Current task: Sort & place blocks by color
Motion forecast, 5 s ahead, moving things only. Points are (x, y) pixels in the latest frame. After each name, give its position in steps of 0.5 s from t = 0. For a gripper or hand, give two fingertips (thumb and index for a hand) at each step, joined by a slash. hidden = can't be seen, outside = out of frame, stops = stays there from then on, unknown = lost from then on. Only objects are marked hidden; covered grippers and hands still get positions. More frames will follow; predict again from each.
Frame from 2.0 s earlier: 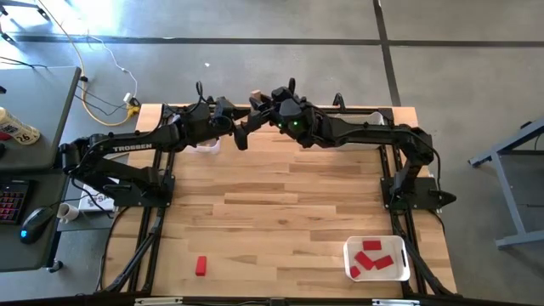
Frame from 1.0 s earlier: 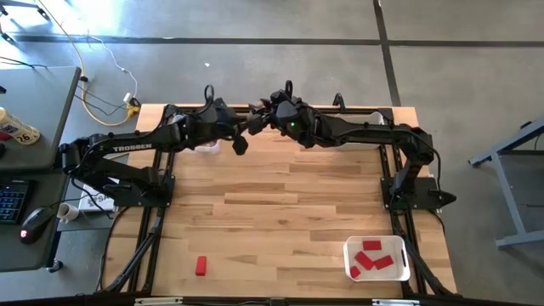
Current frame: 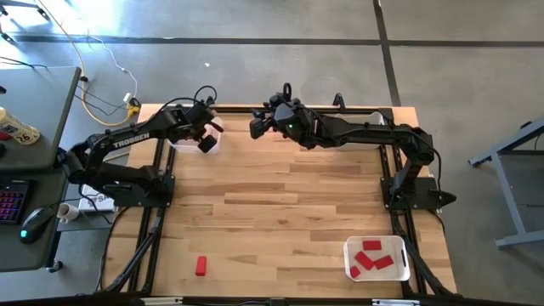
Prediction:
robot's left gripper: (199, 127)/(200, 128) (197, 133)/(198, 134) (194, 132)/(199, 137) (193, 133)/(202, 141) (195, 147)/(203, 154) (186, 166)/(196, 172) (184, 190)/(195, 193) (184, 217)/(196, 220) (188, 248)/(199, 250) (195, 261)/(205, 262) (196, 265)/(206, 267)
robot's right gripper: (252, 109)/(263, 104) (250, 112)/(260, 107) (250, 114)/(260, 108) (250, 118)/(259, 111) (257, 120)/(266, 112) (261, 130)/(269, 121) (265, 142)/(272, 132) (271, 148)/(277, 138) (275, 150)/(281, 140) stops

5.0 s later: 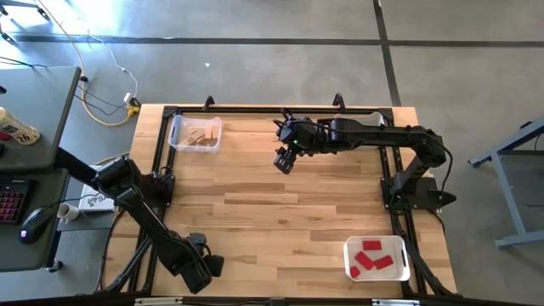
red block: hidden hidden (209, 256) (224, 238) (238, 221) (248, 215) (251, 211) (252, 205) (253, 199) (256, 195) (273, 198)
robot's left gripper: (196, 265)/(206, 267) (194, 268)/(201, 271) (205, 264)/(210, 266) (225, 243)/(229, 247) (238, 219)/(240, 223) (249, 218)/(247, 222) (254, 210)/(251, 213) (257, 201)/(253, 204) (258, 199)/(254, 203) (260, 191)/(254, 199) (261, 180)/(256, 189)
robot's right gripper: (276, 151)/(283, 141) (276, 151)/(283, 141) (275, 158)/(281, 148) (275, 178)/(278, 166) (270, 204)/(268, 191) (260, 211)/(255, 196) (257, 213)/(251, 198) (253, 204)/(251, 199) (252, 201)/(251, 199) (255, 197)/(254, 196) (268, 198)/(268, 197)

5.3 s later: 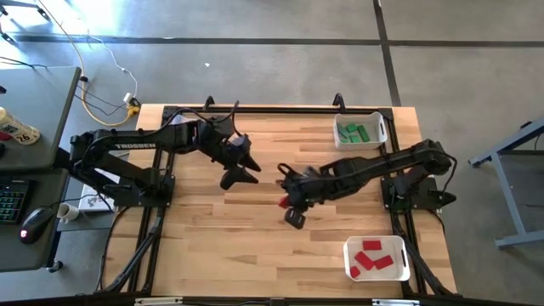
red block: (287, 201) hidden hidden hidden hidden hidden hidden hidden hidden (352, 251) (352, 251)
robot's left gripper: (261, 172)/(258, 182) (261, 167)/(260, 179) (262, 162)/(262, 174) (260, 157)/(260, 170) (237, 157)/(237, 170) (216, 155)/(215, 168) (205, 155)/(203, 167) (207, 159)/(205, 171) (213, 162)/(213, 172) stops
robot's right gripper: (284, 202)/(285, 201) (317, 213)/(318, 211) (339, 237)/(340, 236) (358, 254)/(359, 253) (363, 256)/(364, 255) (362, 259)/(367, 254) (351, 249)/(358, 242) (333, 217)/(341, 211) (332, 191)/(340, 185) (339, 166)/(346, 159) (358, 138)/(365, 131)

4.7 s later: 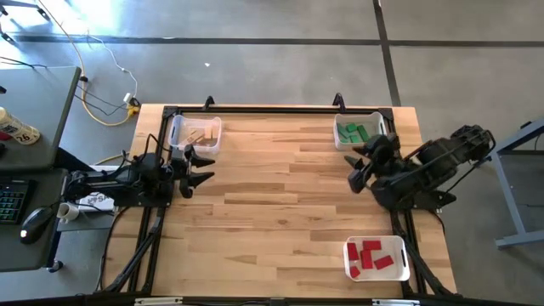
robot's right gripper: (344, 158)/(351, 150) (366, 129)/(372, 121) (373, 151)/(373, 139) (391, 157)/(387, 145) (370, 171)/(368, 160) (348, 178)/(348, 169) (340, 179)/(340, 171) (338, 177)/(338, 170) (338, 170)/(339, 162) stops

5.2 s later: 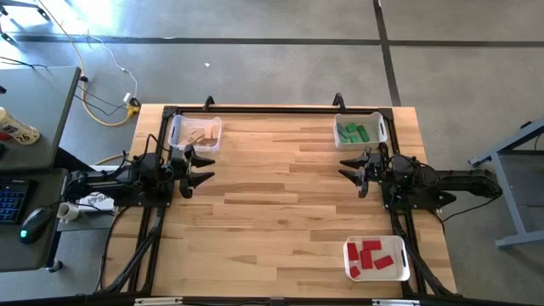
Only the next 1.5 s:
human hand: outside (1, 252)/(10, 244) (10, 237)/(24, 226) (17, 226)/(35, 212)

